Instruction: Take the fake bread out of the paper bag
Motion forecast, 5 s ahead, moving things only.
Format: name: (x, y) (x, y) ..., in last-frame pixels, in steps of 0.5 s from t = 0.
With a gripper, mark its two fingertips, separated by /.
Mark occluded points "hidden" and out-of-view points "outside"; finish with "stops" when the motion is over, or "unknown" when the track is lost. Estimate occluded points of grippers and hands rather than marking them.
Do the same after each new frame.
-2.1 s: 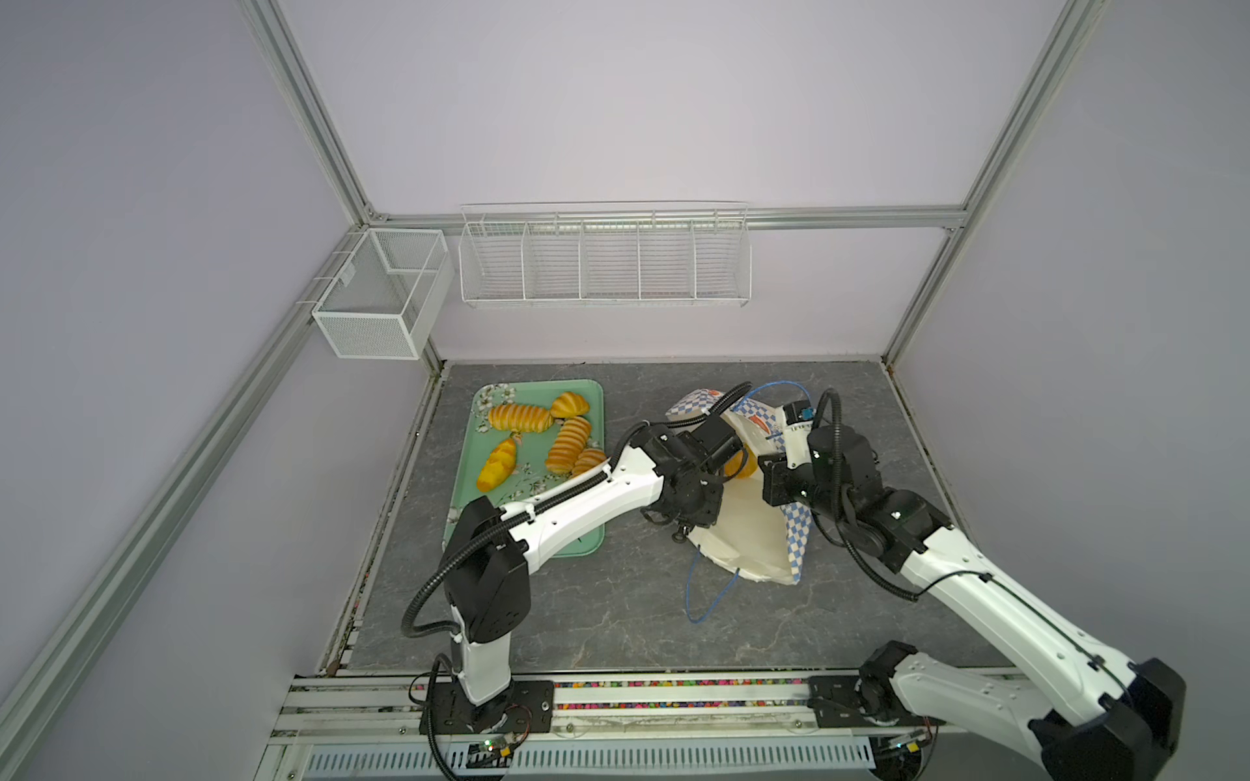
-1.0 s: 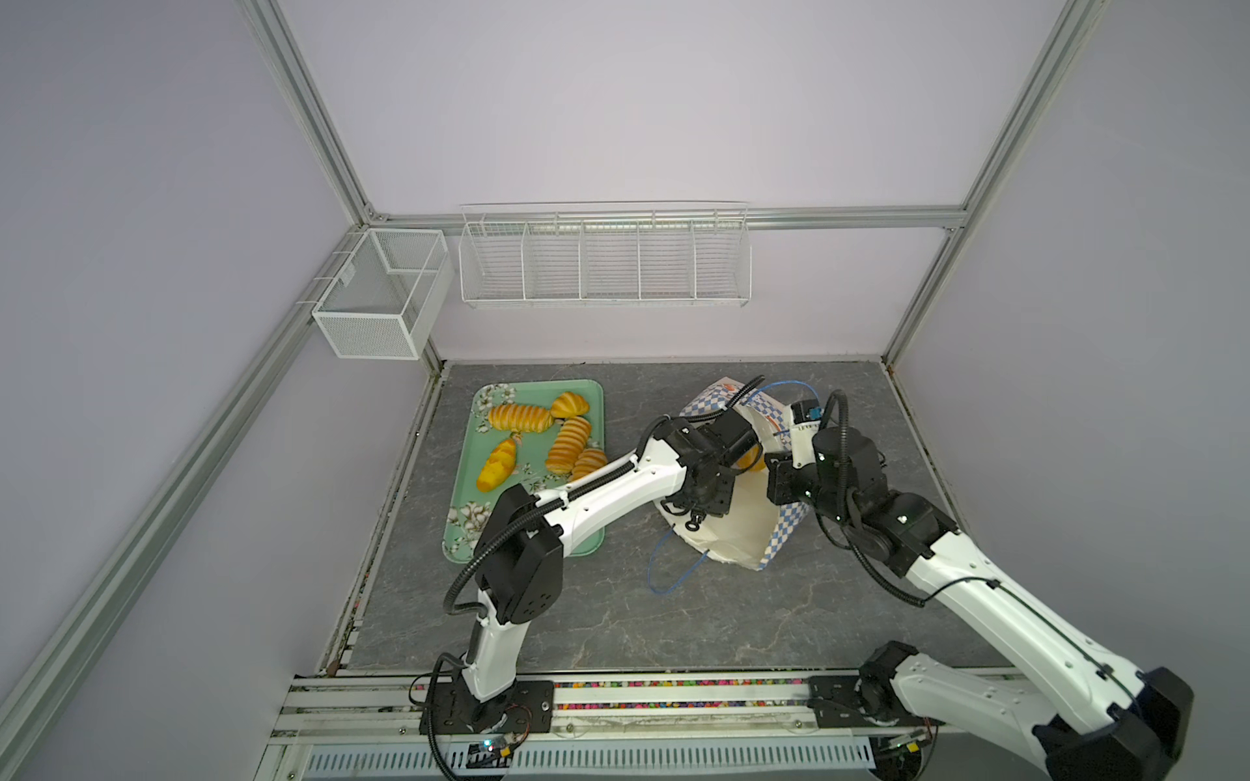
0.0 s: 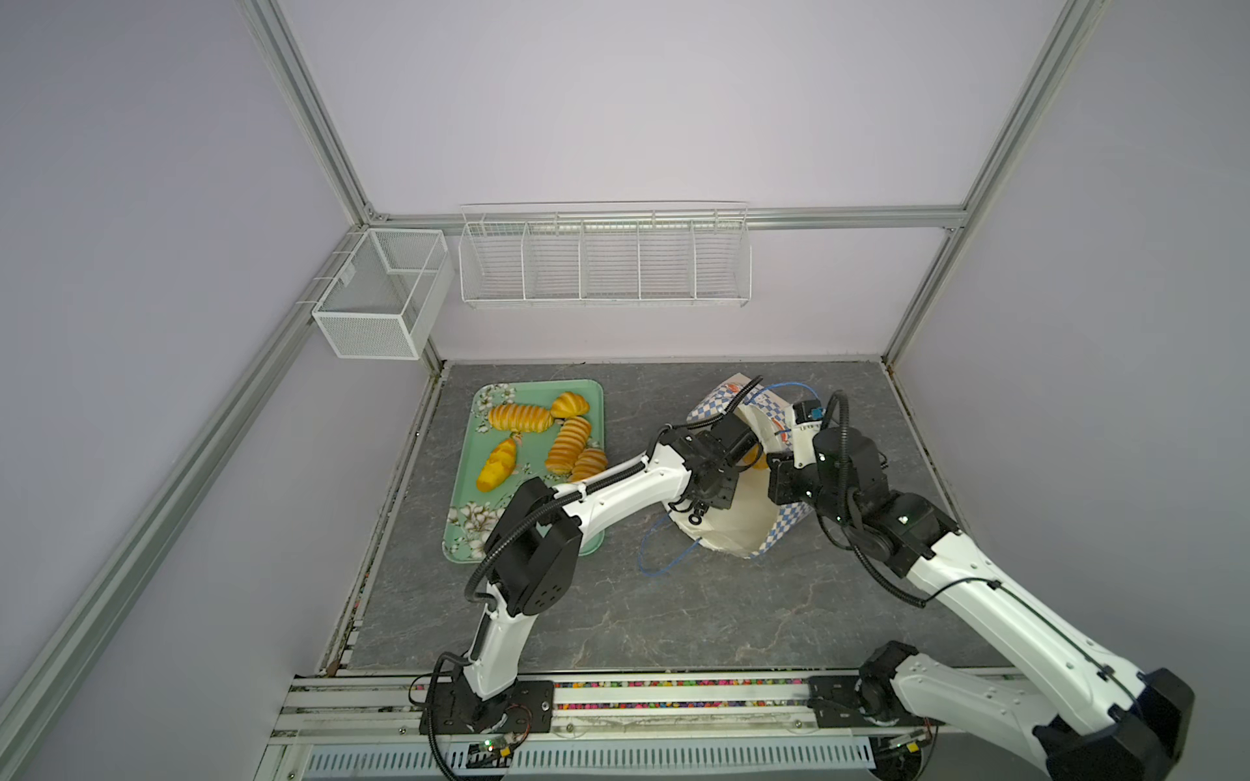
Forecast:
black tongs: (723, 478) (709, 481) (681, 487) (642, 493) (584, 486) (545, 476) (516, 480) (517, 499) (510, 520) (542, 522) (593, 513)
ridged croissant bread: (748, 451) (737, 448) (716, 443) (682, 443) (614, 437) (563, 427) (522, 440) (525, 458) (523, 466) stops
left gripper: (713, 480)/(727, 488) (699, 484)/(712, 493) (666, 494)/(680, 503) (626, 504)/(640, 512) (573, 500)/(589, 505) (536, 490)/(553, 492) (509, 492)/(525, 490) (511, 511)/(527, 509) (505, 530)/(525, 527) (532, 532)/(552, 532) (578, 524)/(595, 530)

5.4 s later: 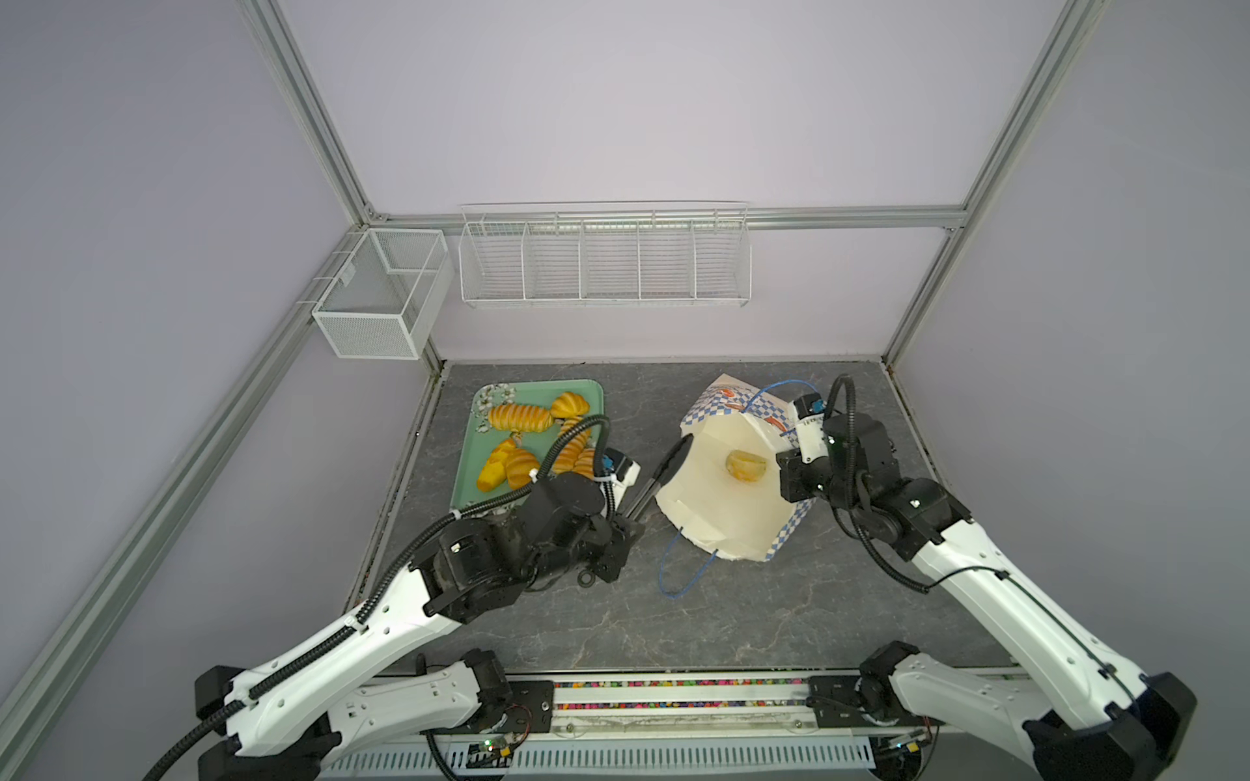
checkered paper bag: (732, 471) (732, 473) (727, 479) (728, 484) (737, 499) (740, 504) (741, 505) (747, 501) (740, 491) (730, 478) (714, 458)
black tongs: (637, 506) (689, 512) (713, 500) (715, 500) (717, 503) (718, 506) (719, 511) (713, 519) (673, 512) (620, 498) (548, 492)
round bread bun: (746, 465) (742, 467) hidden hidden hidden hidden hidden (752, 494) (714, 475) (663, 449) (577, 431)
left gripper: (617, 517)/(633, 529) (672, 516)/(690, 533) (702, 505)/(723, 523) (705, 504)/(727, 524) (705, 508)/(727, 526) (708, 510)/(728, 527) (708, 513)/(724, 527) (697, 521)/(709, 535) (652, 519)/(665, 531) (595, 513)/(610, 523) (531, 512)/(547, 518)
right gripper: (779, 453)/(779, 459) (776, 463)/(776, 469) (778, 468)/(778, 474) (780, 474)/(780, 480) (787, 475)/(787, 481) (787, 476)/(787, 482) (786, 475)/(786, 481) (779, 468)/(779, 474) (773, 456)/(773, 461) (768, 441)/(768, 446) (756, 422)/(756, 428)

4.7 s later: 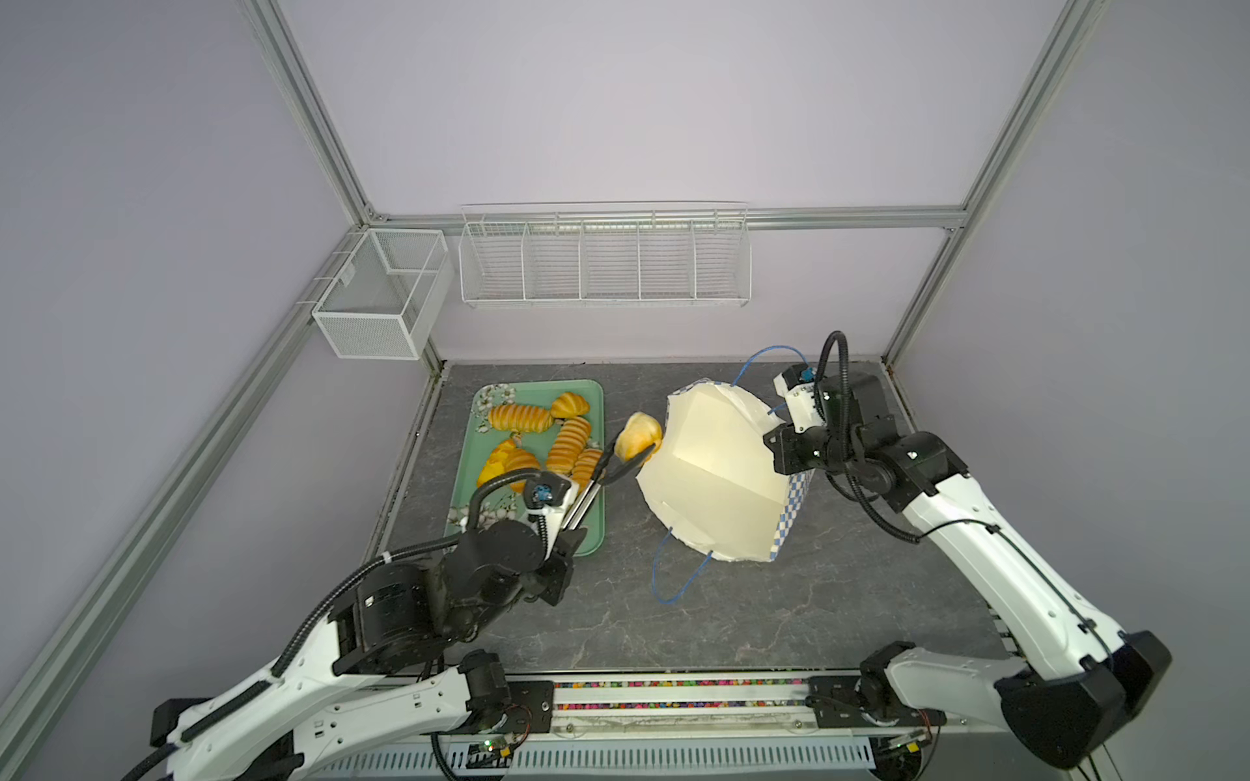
checkered paper bag: (725, 473) (719, 441) (735, 421) (761, 423) stops
black tongs: (596, 492) (538, 512) (526, 536) (529, 534) (532, 539) (531, 544) (521, 547) (523, 527) (600, 515) (652, 512) (661, 520)
round bread bun: (639, 437) (558, 449) (533, 475) (531, 483) (533, 494) (533, 503) stops
left gripper: (568, 510)/(584, 519) (524, 529)/(541, 533) (517, 549)/(535, 550) (521, 544)/(538, 544) (524, 548)/(541, 547) (524, 553)/(542, 551) (516, 553)/(539, 549) (518, 539)/(535, 539) (593, 522)/(611, 524) (643, 513)/(662, 518) (649, 514)/(676, 520)
right gripper: (766, 433)/(766, 439) (758, 409)/(758, 415) (771, 387)/(771, 392) (799, 372)/(799, 378) (816, 386)/(819, 396) (826, 412)/(832, 426) (826, 447)/(834, 461) (832, 478)/(840, 492) (834, 494)/(845, 502) stops

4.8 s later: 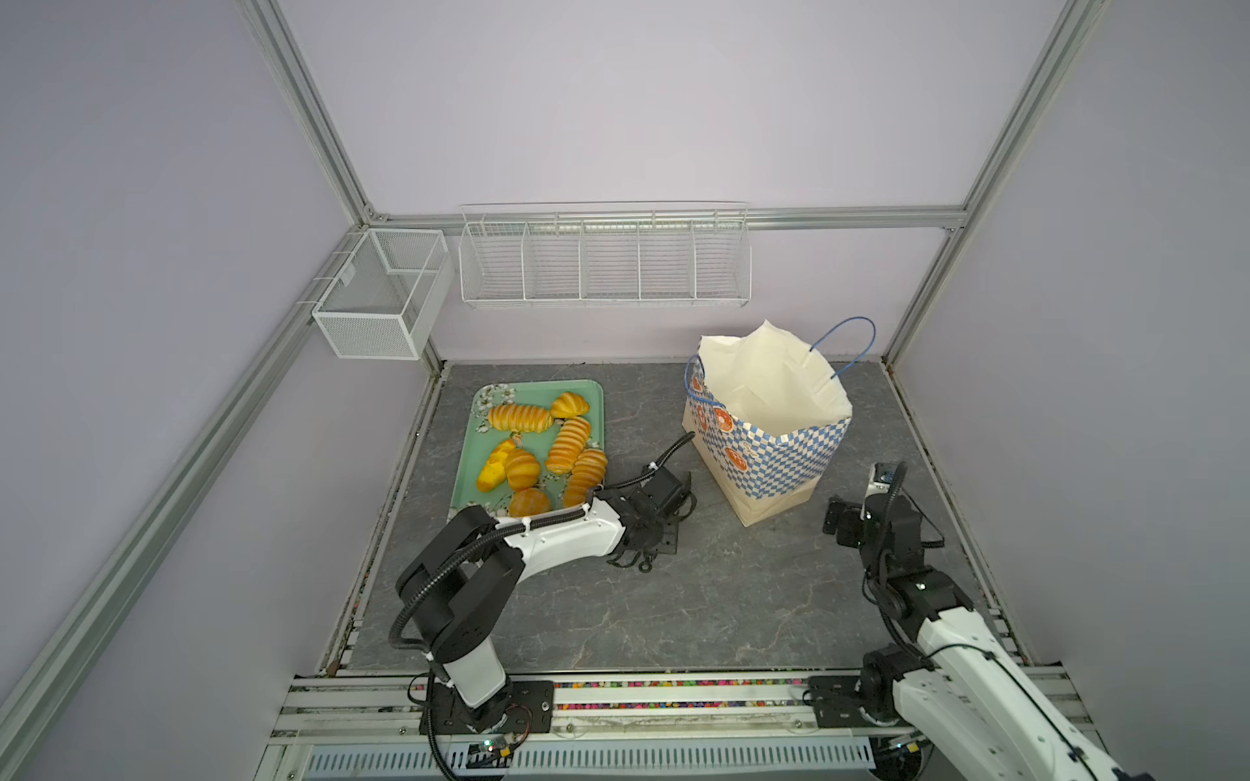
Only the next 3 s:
left gripper: (650, 515)/(672, 521) (646, 512)/(682, 517) (621, 465)/(643, 473) (486, 459)/(514, 461) (480, 486)/(506, 482) (478, 482)/(502, 478) (488, 478)/(514, 473)
right gripper: (830, 500)/(846, 504) (834, 490)/(850, 494) (836, 474)/(853, 482) (834, 465)/(852, 474) (822, 471)/(842, 478) stops

